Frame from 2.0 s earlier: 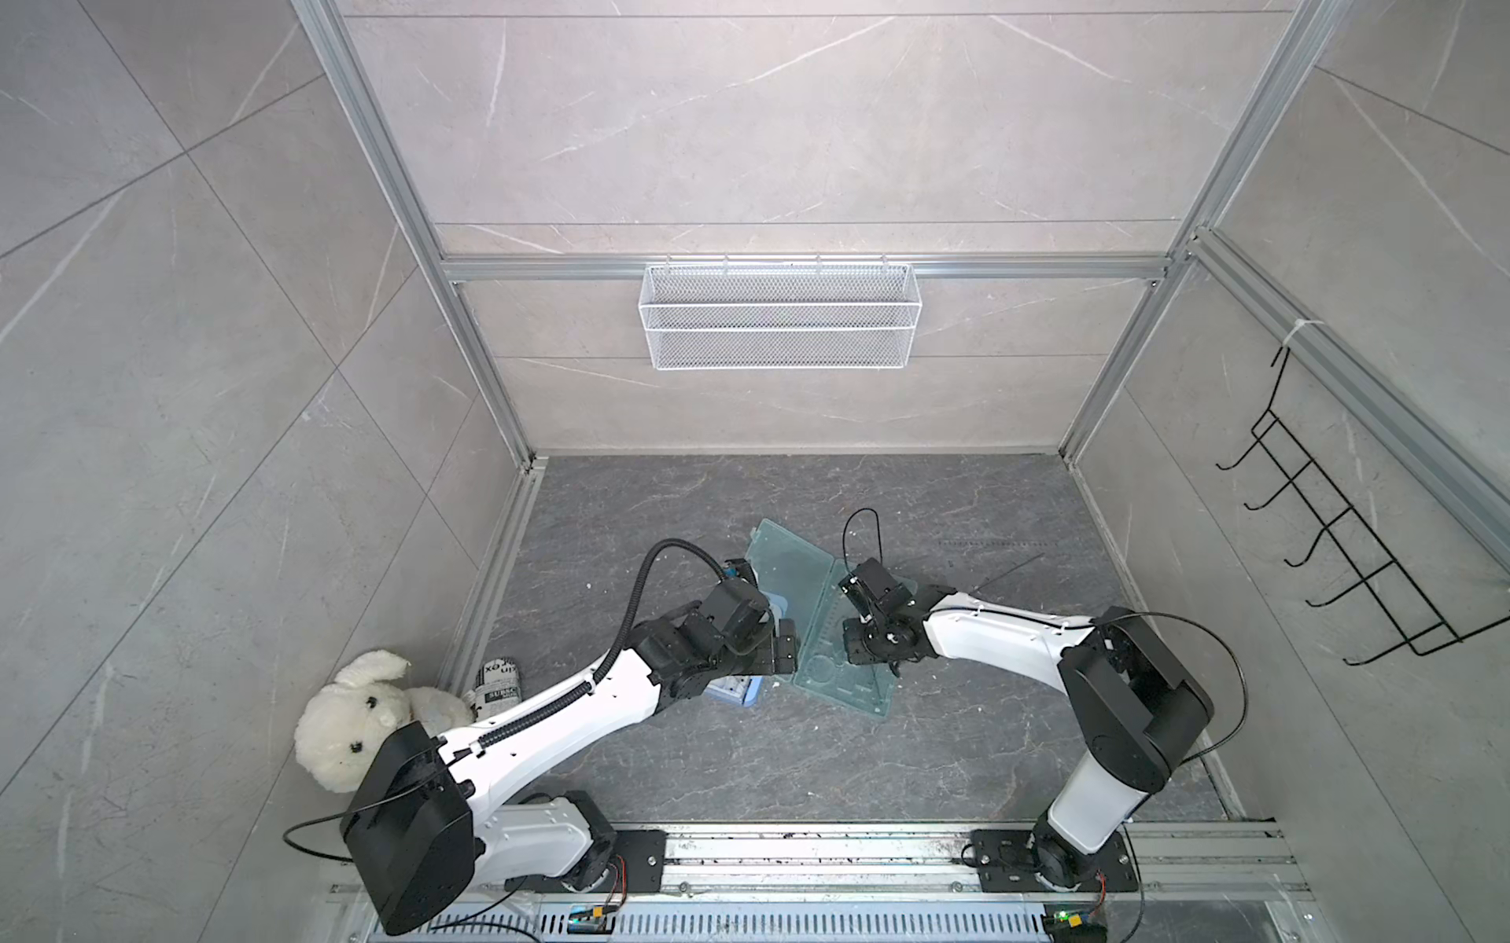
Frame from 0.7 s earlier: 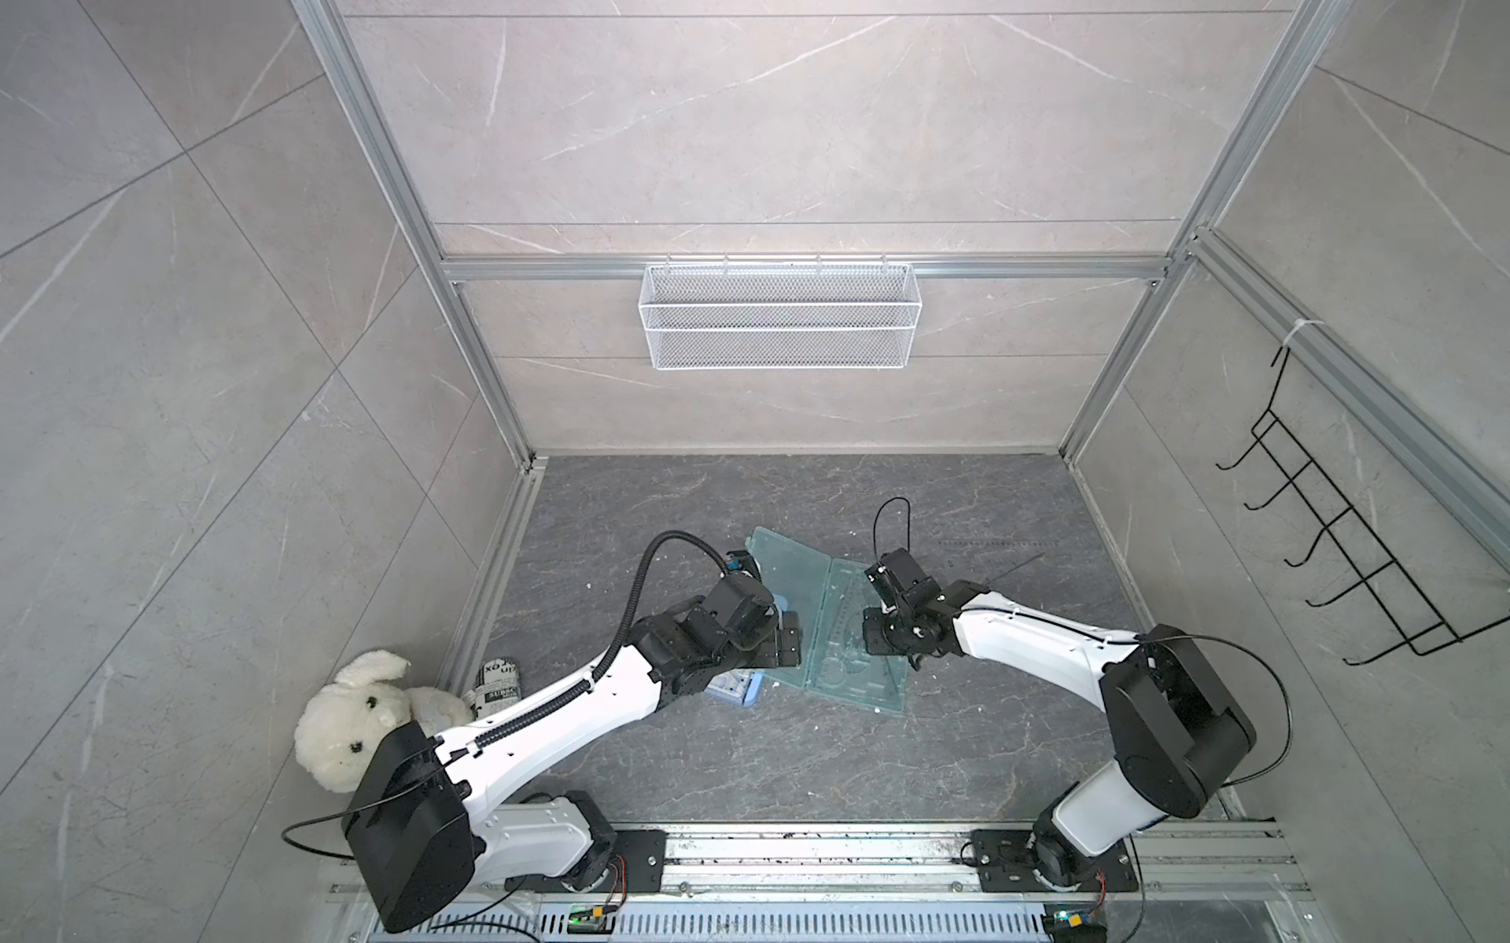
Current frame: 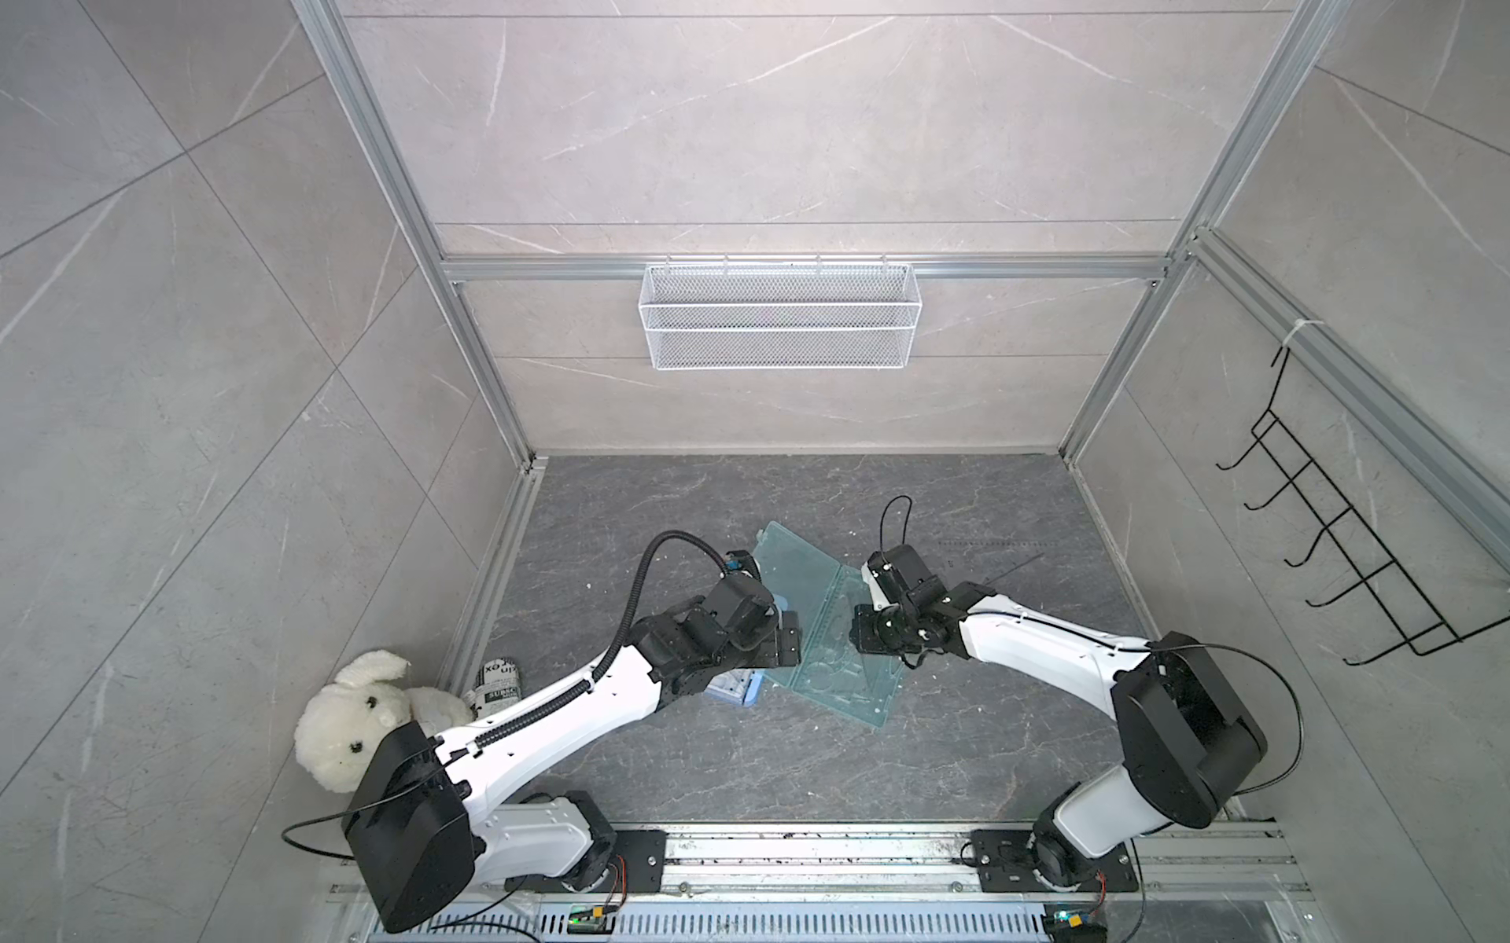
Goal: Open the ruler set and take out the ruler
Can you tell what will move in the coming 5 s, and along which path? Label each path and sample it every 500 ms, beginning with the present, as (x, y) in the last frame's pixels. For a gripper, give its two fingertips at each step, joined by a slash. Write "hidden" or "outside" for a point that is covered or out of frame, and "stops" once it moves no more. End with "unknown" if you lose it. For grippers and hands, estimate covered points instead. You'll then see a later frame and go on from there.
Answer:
robot's left gripper: (740, 635)/(800, 633) (740, 635)/(800, 633) (740, 635)/(800, 633) (734, 636)/(794, 636) (732, 640)/(792, 639) (731, 641)/(791, 641) (731, 641)/(791, 641) (731, 642)/(790, 641) (730, 640)/(791, 640) (764, 608)/(826, 618) (778, 609)/(838, 621)
robot's right gripper: (849, 637)/(858, 637) (838, 637)/(848, 638) (824, 631)/(835, 633) (805, 622)/(815, 624) (803, 624)/(815, 625) (815, 627)/(827, 628) (818, 635)/(829, 636) (817, 639)/(819, 640) (837, 625)/(838, 625) (965, 599)/(967, 600) (1035, 623)/(1037, 625)

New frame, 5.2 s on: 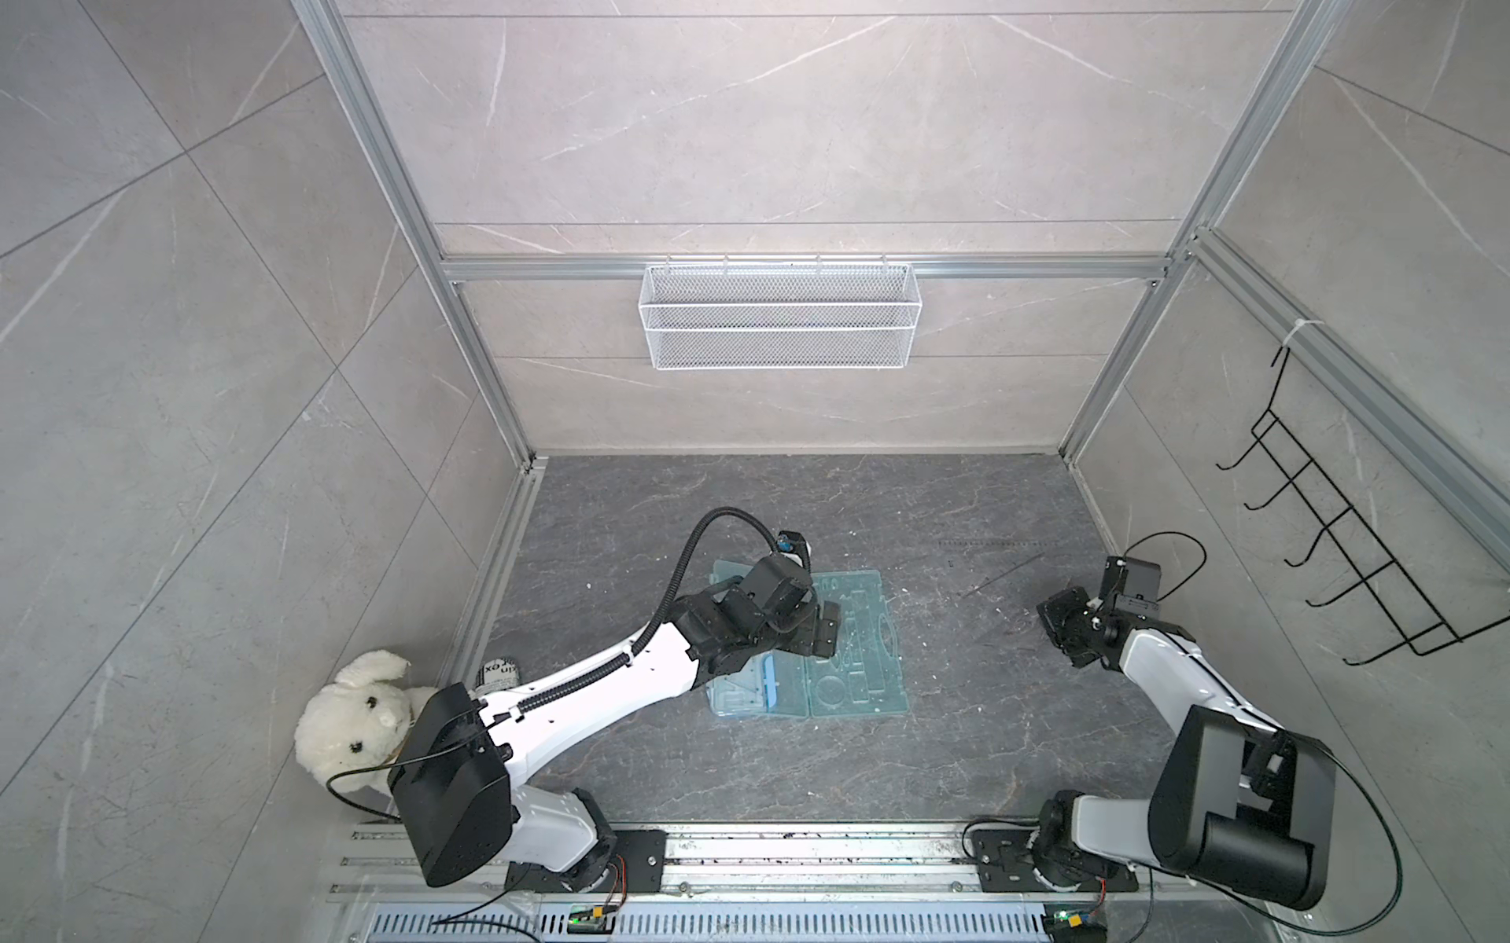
teal translucent plastic case: (807, 641) (807, 641) (807, 641) (807, 641) (807, 641) (807, 637) (810, 606) (815, 560) stops
robot's left gripper: (778, 609)/(839, 621) (783, 607)/(843, 618) (782, 606)/(842, 618) (733, 606)/(790, 600) (670, 622)/(723, 599) (640, 646)/(694, 617) (641, 648)/(695, 620) (649, 662)/(703, 635) (670, 675)/(724, 650) (703, 668)/(760, 655) (707, 659)/(760, 645)
robot's right gripper: (1043, 619)/(1044, 620) (1047, 621)/(1052, 632) (1041, 625)/(1050, 646) (974, 605)/(993, 622) (831, 734)/(847, 728) (797, 744)/(814, 735) (792, 684)/(809, 677) (790, 626)/(806, 623) (792, 622)/(811, 618) (797, 668)/(818, 662) (789, 680)/(809, 676)

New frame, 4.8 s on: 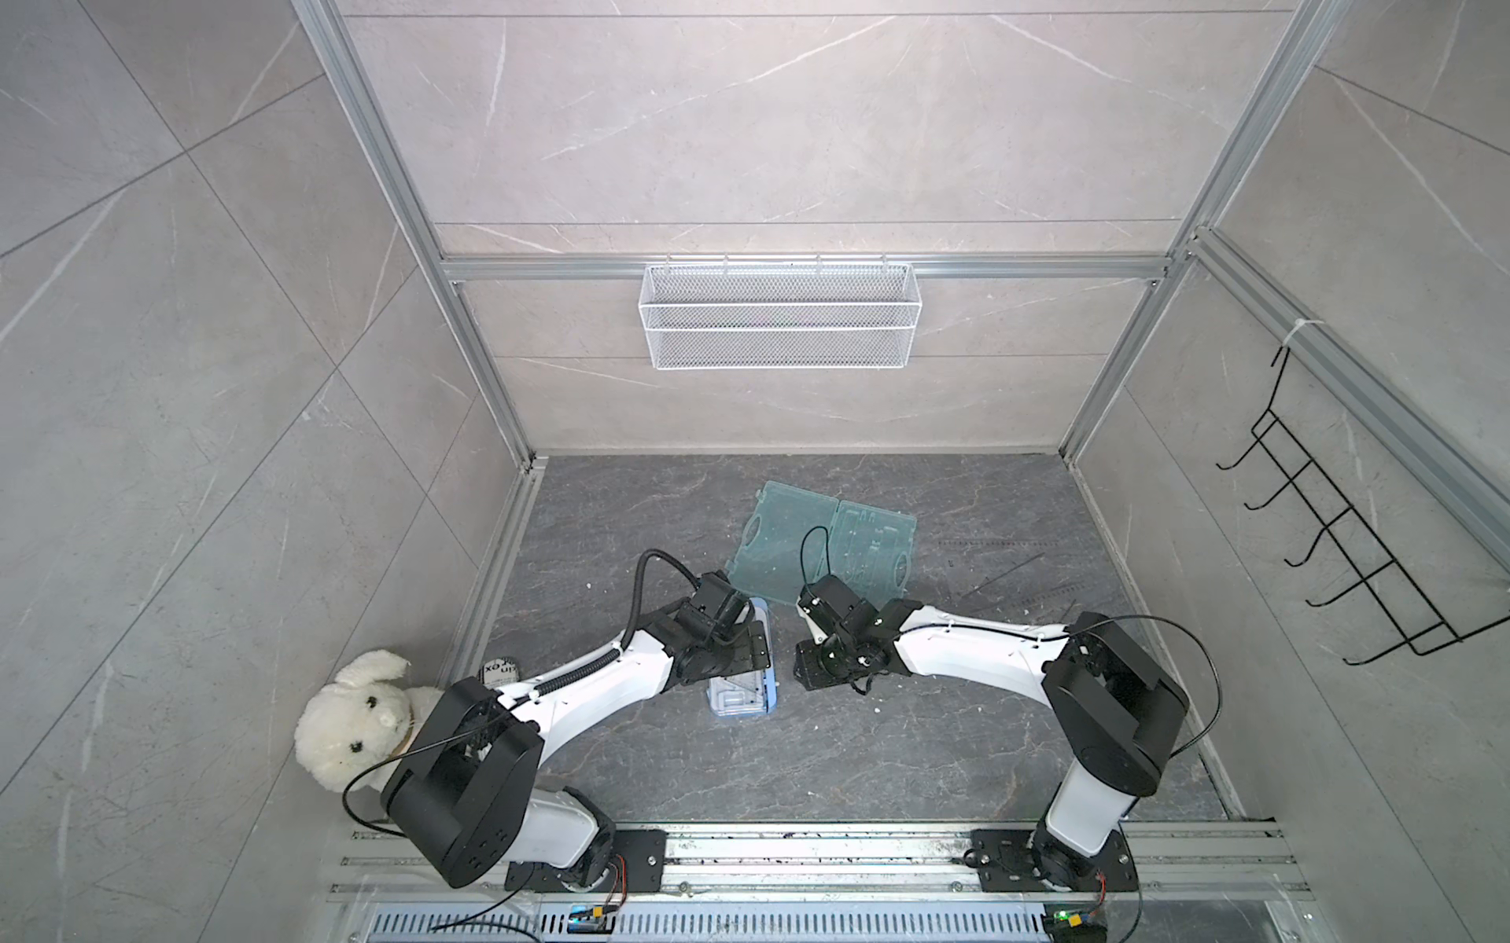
robot's left gripper: (710, 662)/(763, 649) (703, 662)/(751, 648) (713, 656)/(744, 647) (723, 653)/(731, 651) (723, 653)/(724, 652) (717, 657)/(718, 657) stops

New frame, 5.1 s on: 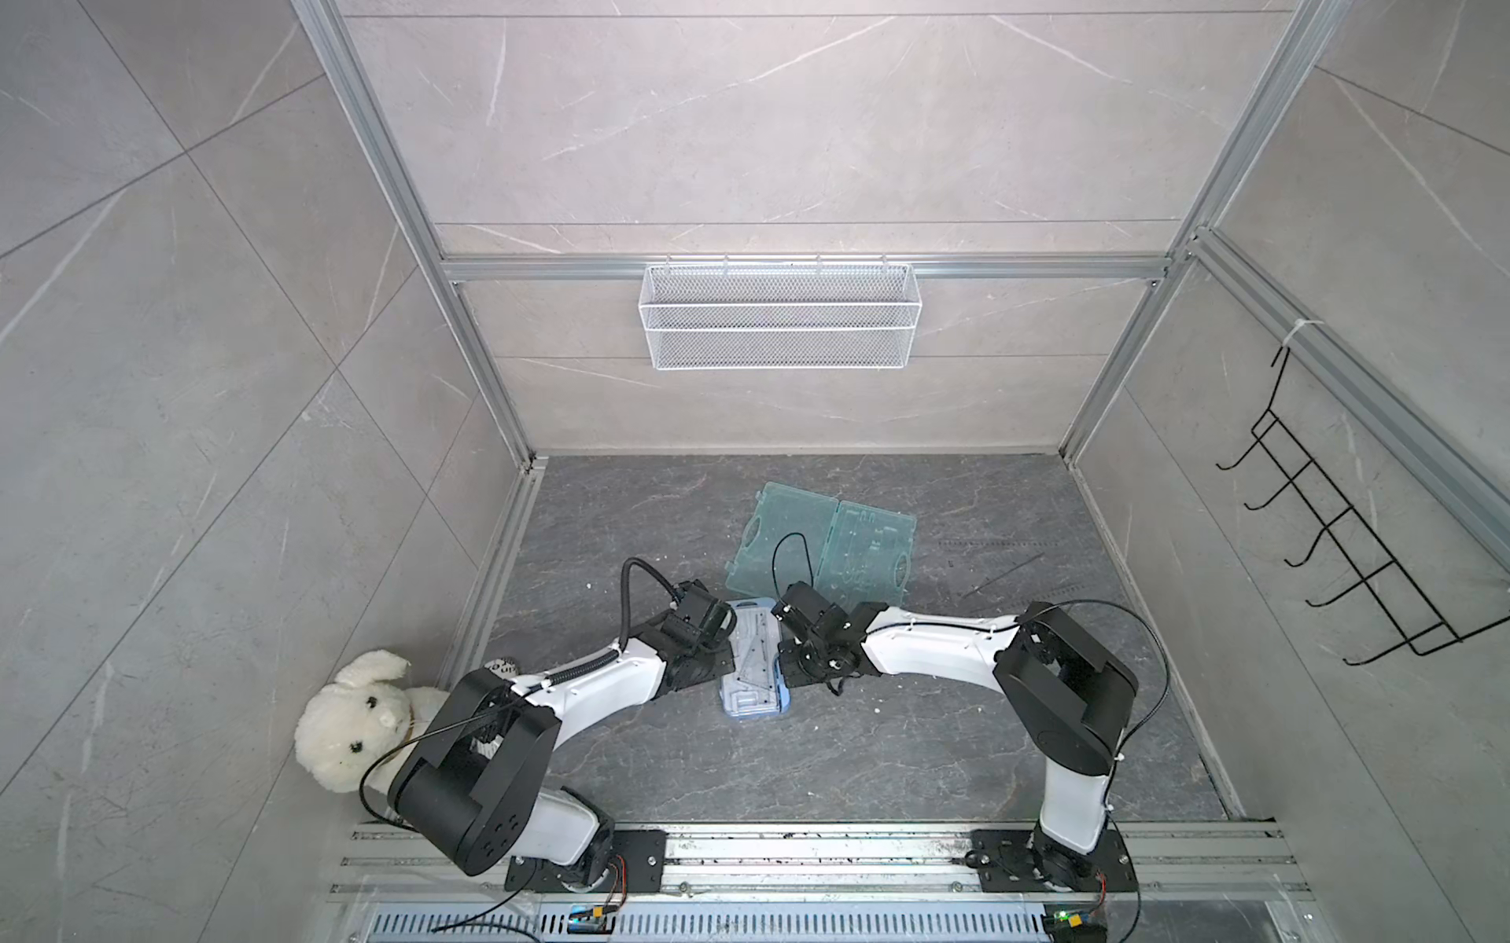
robot's left gripper: (713, 660)/(714, 660) (693, 651)/(718, 643) (667, 646)/(718, 621) (689, 654)/(733, 628) (693, 651)/(736, 625) (693, 651)/(736, 625) (693, 652)/(736, 626) (679, 640)/(723, 613) (661, 646)/(708, 620) (682, 652)/(727, 628) (685, 655)/(730, 631)
robot's right gripper: (792, 670)/(796, 669) (797, 665)/(810, 663) (780, 624)/(801, 626) (770, 635)/(790, 639) (763, 633)/(781, 638) (764, 633)/(782, 638) (762, 626)/(780, 633) (756, 615)/(773, 621) (759, 604)/(777, 611) (766, 621)/(785, 628) (763, 625)/(780, 632)

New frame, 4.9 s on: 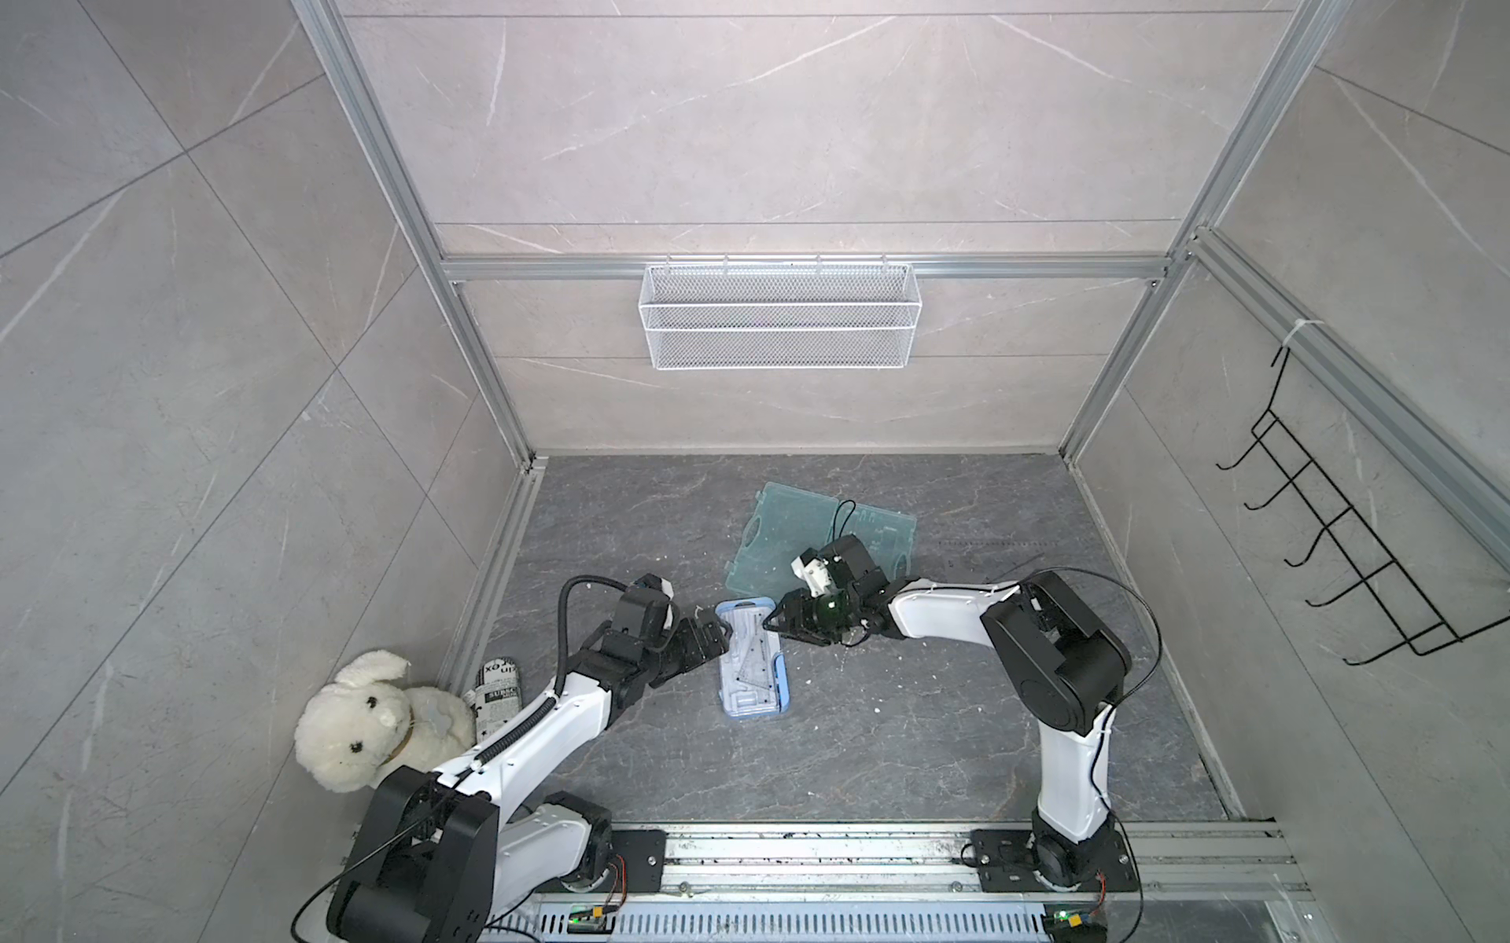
clear plastic ruler: (753, 655) (753, 655) (751, 655) (747, 654) (741, 656) (728, 664) (709, 674) (691, 684) stops
robot's left gripper: (685, 654)/(730, 630) (686, 653)/(731, 629) (686, 653)/(731, 629) (686, 652)/(730, 628) (668, 641)/(715, 616) (565, 668)/(615, 626) (608, 659)/(664, 631) (669, 661)/(727, 655) (670, 677)/(727, 667) stops
robot's right gripper: (763, 625)/(781, 632) (762, 627)/(780, 635) (761, 624)/(778, 632) (754, 615)/(770, 624) (732, 623)/(748, 629) (677, 642)/(697, 641) (710, 651)/(733, 643) (758, 660)/(780, 650) (763, 667)/(784, 657) (753, 673)/(775, 662) (752, 675)/(776, 663)

